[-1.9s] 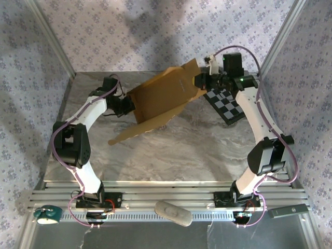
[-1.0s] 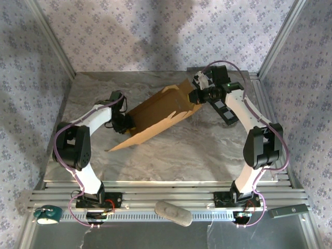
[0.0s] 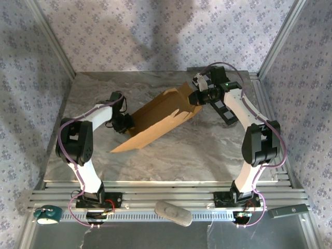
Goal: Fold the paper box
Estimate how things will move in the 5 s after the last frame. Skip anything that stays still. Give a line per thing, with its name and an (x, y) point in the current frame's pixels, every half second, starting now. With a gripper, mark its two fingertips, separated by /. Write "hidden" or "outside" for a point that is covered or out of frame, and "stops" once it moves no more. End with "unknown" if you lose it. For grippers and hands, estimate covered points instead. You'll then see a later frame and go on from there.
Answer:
brown cardboard box: (158, 118) (153, 116) (151, 112) (151, 108) (150, 108) (150, 108) (151, 112) (157, 115) (160, 123) (158, 123) (157, 120)
robot's left gripper: (131, 130)/(133, 129) (124, 114)/(124, 114) (119, 107)/(119, 107) (113, 93)/(113, 93) (111, 90)/(111, 90) (112, 90)/(112, 89) (115, 96)/(116, 96) (121, 104)/(123, 104) (125, 114)/(130, 113) (126, 116)/(131, 115) (128, 109)/(132, 108)
robot's right gripper: (188, 101)/(188, 101) (187, 94)/(188, 93) (183, 91)/(187, 89) (184, 70)/(195, 78) (158, 62)/(164, 75) (155, 64)/(158, 71) (157, 75)/(157, 75) (160, 80)/(160, 81) (163, 87)/(163, 87) (165, 88)/(165, 88) (168, 87)/(168, 87)

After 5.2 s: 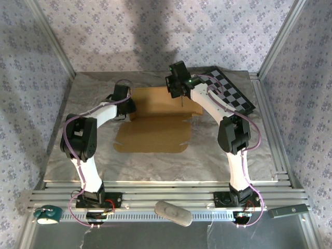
brown cardboard box: (157, 119) (157, 117) (157, 117) (155, 113) (152, 109) (152, 109) (153, 113) (153, 114) (154, 113) (154, 110) (153, 106)
robot's left gripper: (129, 108)/(133, 107) (131, 107)/(131, 106) (130, 107)/(131, 107) (121, 103)/(121, 103) (118, 98)/(118, 98) (118, 96)/(118, 96) (121, 96)/(122, 96) (122, 96)/(122, 96) (121, 92)/(122, 92) stops
robot's right gripper: (168, 86)/(168, 87) (168, 86)/(169, 86) (168, 85)/(168, 87) (177, 64)/(181, 75) (179, 54)/(182, 60) (195, 42)/(200, 49) (177, 65)/(183, 72) (180, 73)/(186, 80) (176, 77)/(181, 84) (176, 76)/(178, 80) (177, 83)/(177, 83)

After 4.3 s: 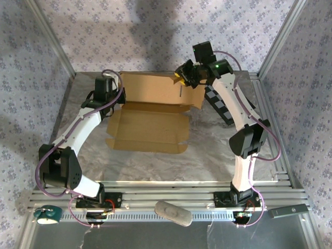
brown cardboard box: (154, 112) (153, 108) (153, 104) (153, 100) stops
robot's left gripper: (122, 92)/(122, 92) (120, 90)/(120, 90) (121, 91)/(121, 91) (118, 87)/(119, 87) (117, 86)/(117, 86) (116, 86)/(117, 86) (117, 86)/(117, 86) (116, 85)/(117, 85) stops
robot's right gripper: (176, 75)/(180, 80) (176, 80)/(177, 81) (176, 79)/(177, 81) (185, 69)/(191, 79) (188, 72)/(195, 82) (196, 95)/(199, 99) (186, 91)/(189, 95) (181, 86)/(182, 87) (178, 91)/(178, 91) (173, 92)/(173, 92) (167, 94)/(171, 91)

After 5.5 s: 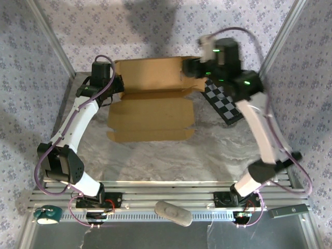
robot's right gripper: (182, 64)/(197, 61) (203, 80)/(216, 77) (194, 74)/(200, 72) (196, 77)/(197, 77) (190, 75)/(191, 75) (212, 53)/(223, 55) (206, 66)/(207, 69) (191, 71)/(192, 74) (184, 75)/(186, 77) (179, 79)/(184, 80) (176, 80)/(184, 79)

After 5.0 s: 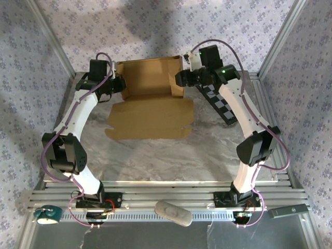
brown cardboard box: (151, 99) (156, 100) (161, 98) (163, 96) stops
robot's right gripper: (176, 80)/(184, 79) (185, 79)/(185, 79) (184, 78)/(189, 77) (187, 75)/(187, 75) (189, 71)/(189, 71) (190, 69)/(190, 69) (185, 73)/(191, 71) (193, 75)/(204, 74) (192, 67)/(201, 68) (204, 67)/(209, 69) (192, 72)/(194, 75)

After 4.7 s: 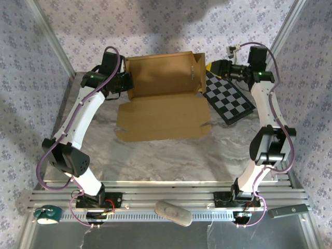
brown cardboard box: (164, 97) (163, 96) (163, 96) (164, 96) (164, 94) (164, 100) (164, 112) (165, 109) stops
robot's left gripper: (129, 84)/(129, 84) (128, 83)/(128, 83) (127, 83)/(128, 83) (127, 84)/(127, 83) (127, 82)/(127, 82) (129, 95)/(130, 95) (131, 102)/(132, 102) (133, 98)/(133, 98) (133, 97)/(133, 97) stops
robot's right gripper: (206, 68)/(209, 70) (192, 72)/(195, 74) (183, 71)/(190, 71) (184, 73)/(188, 72) (186, 71)/(187, 71) (187, 86)/(187, 85) (189, 93)/(189, 93) (191, 94)/(191, 94) (192, 93)/(192, 93) (189, 95)/(191, 94) (187, 98)/(193, 97)

